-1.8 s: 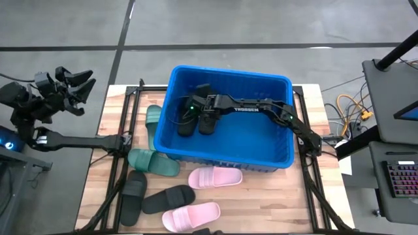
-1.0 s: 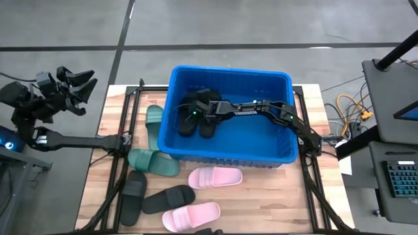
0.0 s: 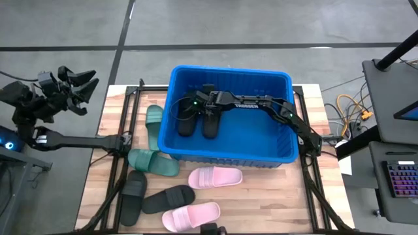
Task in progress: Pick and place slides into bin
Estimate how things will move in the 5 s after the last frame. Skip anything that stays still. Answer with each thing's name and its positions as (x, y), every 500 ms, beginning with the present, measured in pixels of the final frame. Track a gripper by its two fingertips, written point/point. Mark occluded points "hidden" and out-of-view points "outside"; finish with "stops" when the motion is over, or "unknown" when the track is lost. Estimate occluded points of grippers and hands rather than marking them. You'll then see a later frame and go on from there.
robot's left gripper: (98, 71)/(101, 78) (98, 71)/(101, 78) (98, 71)/(101, 78) (98, 71)/(101, 78) (98, 71)/(101, 78) (99, 71)/(101, 78) (109, 76)/(112, 83) (119, 77)/(123, 84) (133, 82)/(137, 88) (149, 117)/(149, 122) (144, 118)/(147, 123)
robot's right gripper: (205, 104)/(205, 98) (204, 109)/(205, 102) (204, 106)/(205, 100) (203, 110)/(204, 103) (187, 95)/(190, 88) (199, 71)/(201, 62) (232, 86)/(236, 77) (262, 96)/(262, 89) (276, 104)/(275, 97) stops

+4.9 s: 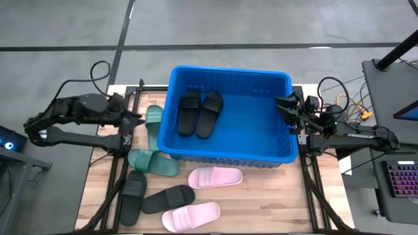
robot's left gripper: (145, 116)/(147, 121) (137, 134)/(141, 138) (140, 139)/(145, 144) (135, 147)/(141, 150) (141, 149)/(147, 150) (151, 147)/(157, 149) (146, 161)/(152, 165) (146, 165)/(153, 169) (145, 164)/(151, 168) (145, 163)/(150, 166) (147, 165)/(147, 165)

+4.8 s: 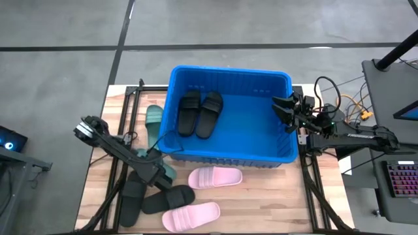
green slide: (153, 165) (158, 171) (164, 177) (177, 147) (195, 117) (216, 106) (233, 107) (236, 110) (234, 115) stops
robot's left gripper: (147, 164)/(148, 165) (146, 164)/(146, 164) (166, 167)/(166, 167) (171, 128)/(171, 128) (183, 89)/(183, 89) (212, 86)/(212, 86) (234, 91)/(234, 91) (238, 93)/(238, 93) (236, 102)/(236, 102) (235, 98)/(235, 98) (235, 97)/(236, 101)
robot's right gripper: (271, 104)/(272, 98) (271, 104)/(272, 98) (271, 104)/(271, 98) (271, 104)/(272, 98) (274, 100)/(274, 95) (276, 95)/(277, 91) stops

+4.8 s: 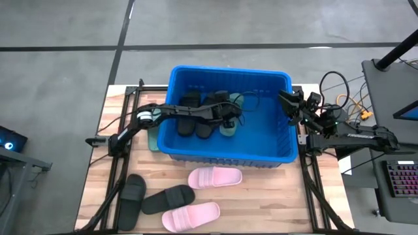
robot's left gripper: (235, 98)/(236, 100) (236, 98)/(237, 105) (233, 95)/(235, 104) (226, 79)/(230, 89) (199, 76)/(204, 87) (166, 84)/(171, 94) (145, 95)/(151, 105) (142, 101)/(148, 109) (152, 111)/(156, 117) (153, 116)/(158, 122) (160, 114)/(166, 120)
robot's right gripper: (277, 95)/(278, 90) (277, 96)/(278, 91) (277, 96)/(277, 91) (276, 97)/(277, 92) (278, 97)/(279, 92) (276, 98)/(278, 93) (281, 98)/(282, 92) (286, 98)/(287, 92) (289, 97)/(290, 92) (291, 93)/(292, 89) (291, 93)/(292, 89)

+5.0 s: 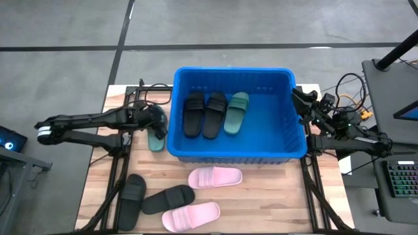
green slide: (156, 128) (156, 128) (156, 128) (156, 128) (156, 128) (156, 128) (156, 128) (156, 127) (153, 124) (156, 110) (174, 89)
robot's left gripper: (160, 114)/(166, 120) (157, 115)/(162, 121) (151, 116)/(158, 126) (150, 116)/(156, 126) (152, 118)/(157, 129) (156, 113)/(160, 124) (154, 111)/(158, 122) (155, 113)/(156, 116) (151, 114)/(151, 114) (142, 95)/(142, 95) (162, 71)/(162, 71)

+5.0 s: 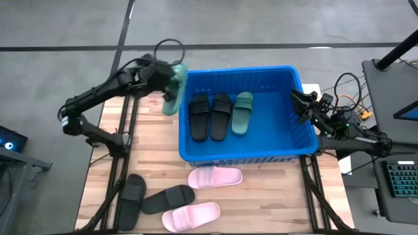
green slide: (174, 89) (205, 93) (236, 96) (253, 99) (246, 99) (244, 104) stops
robot's left gripper: (162, 71)/(162, 71) (212, 70)/(212, 70) (239, 75)/(239, 75) (252, 75)/(252, 75) (246, 81)/(246, 81) (244, 86)/(244, 86) (242, 87)/(242, 87) (243, 86)/(243, 86) (242, 84)/(245, 90) stops
robot's right gripper: (289, 93)/(291, 89) (289, 93)/(291, 89) (290, 92)/(292, 88) (296, 89)/(297, 85) (296, 88)/(297, 85) (296, 89)/(296, 85) (293, 90)/(294, 87) stops

